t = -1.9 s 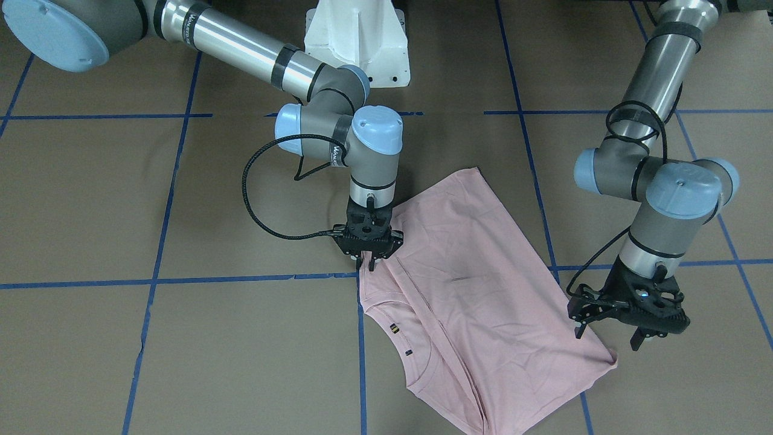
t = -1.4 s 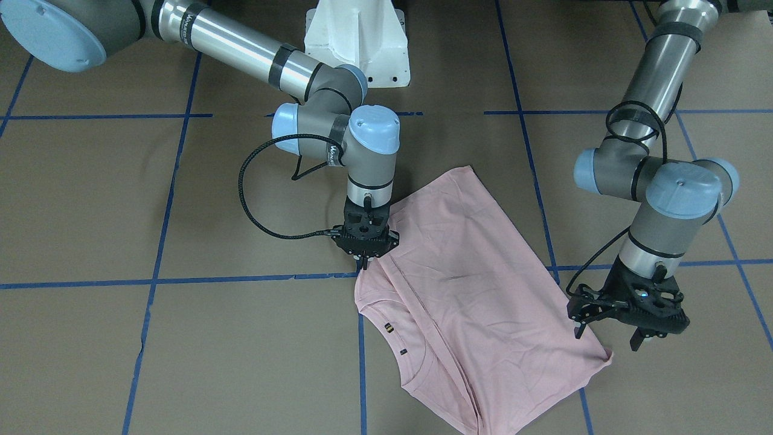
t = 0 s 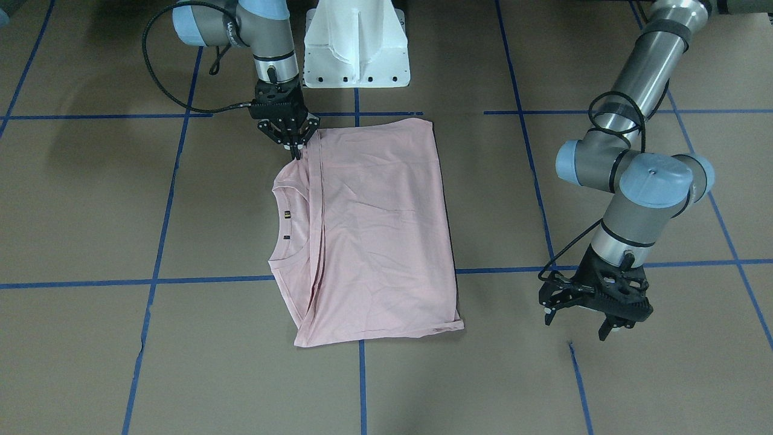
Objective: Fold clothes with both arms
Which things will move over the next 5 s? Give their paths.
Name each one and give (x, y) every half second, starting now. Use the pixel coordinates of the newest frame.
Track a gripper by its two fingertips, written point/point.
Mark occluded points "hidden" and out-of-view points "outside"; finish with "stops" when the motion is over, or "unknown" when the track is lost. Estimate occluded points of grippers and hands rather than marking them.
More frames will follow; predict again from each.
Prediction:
robot's left gripper: (598, 337)/(549, 323) (586, 330)/(537, 315) (539, 264)/(497, 251) (485, 167)/(448, 159) (448, 132)/(418, 129) (436, 126)/(415, 125) (427, 121)/(409, 120) (424, 122)/(409, 122) (428, 125)/(411, 124) (430, 126)/(413, 126) (424, 127)/(418, 126)
robot's right gripper: (298, 159)/(297, 159) (298, 151)/(286, 152) (294, 135)/(259, 137) (298, 127)/(259, 130) stops

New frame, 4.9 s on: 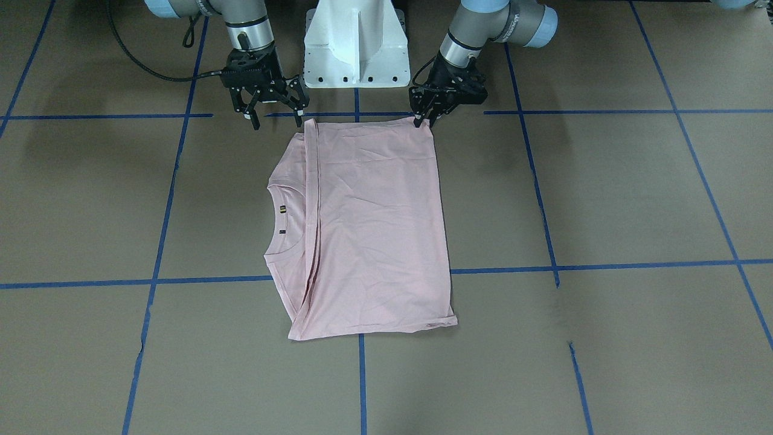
robot's right gripper: (299, 126)/(260, 129) (312, 126)/(276, 126) (320, 132)/(289, 129) (325, 138)/(295, 136) (323, 144)/(296, 141) (321, 145)/(294, 142) (320, 146)/(293, 142) (317, 146)/(292, 143) (315, 147)/(295, 144) (305, 146)/(304, 146) (308, 148)/(298, 147)

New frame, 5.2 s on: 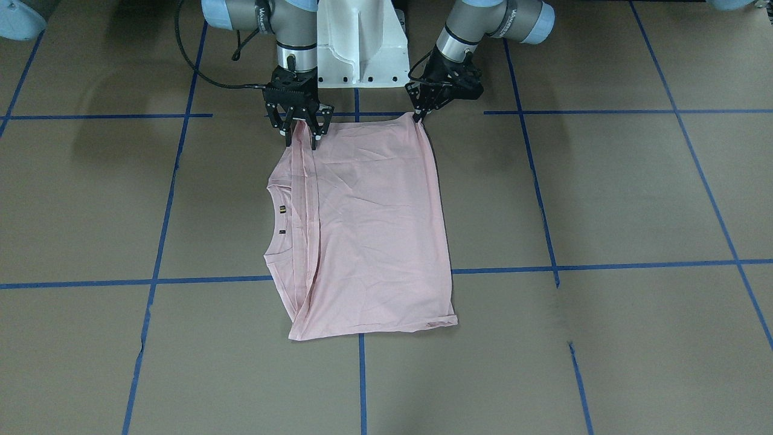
pink shirt: (364, 231) (364, 231) (364, 231) (364, 231) (364, 231) (364, 231) (363, 231) (363, 230) (362, 228) (362, 226) (362, 195)
robot's left gripper: (416, 122)/(415, 122) (416, 122)/(415, 122) (416, 122)/(415, 122) (416, 122)/(415, 122) (416, 122)/(415, 122) (416, 122)/(415, 122) (416, 122)/(415, 122) (416, 121)/(415, 121) (416, 121)/(415, 121) (415, 117)/(414, 117) (418, 59)/(417, 58)
robot's right gripper: (312, 149)/(292, 146) (315, 148)/(285, 144) (312, 149)/(288, 145) (310, 149)/(290, 146) (301, 147)/(300, 147) (303, 148)/(297, 147) (310, 146)/(287, 143) (307, 145)/(291, 143) (302, 145)/(297, 144) (305, 139)/(304, 139) (298, 100)/(296, 100)

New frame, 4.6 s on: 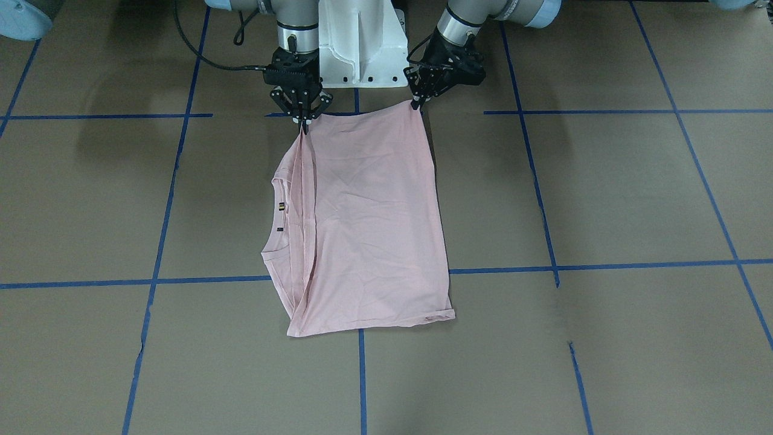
pink shirt: (362, 225) (362, 185) (361, 145) (363, 159) (366, 184) (365, 194) stops
robot's left gripper: (415, 109)/(414, 109) (421, 38)/(420, 38) (422, 28)/(421, 28) (427, 95)/(426, 95) (432, 159)/(431, 159) (443, 189)/(442, 189) (468, 210)/(462, 210) (533, 222)/(487, 212) (603, 210)/(553, 192) (709, 204)/(657, 190) outside/(744, 184)
robot's right gripper: (305, 133)/(304, 133) (294, 85)/(293, 85) (294, 69)/(293, 69) (306, 124)/(304, 124) (320, 192)/(319, 192) (321, 231)/(320, 231) (321, 243)/(316, 242) (311, 267)/(271, 261) (191, 240)/(134, 241) (33, 208)/outside outside

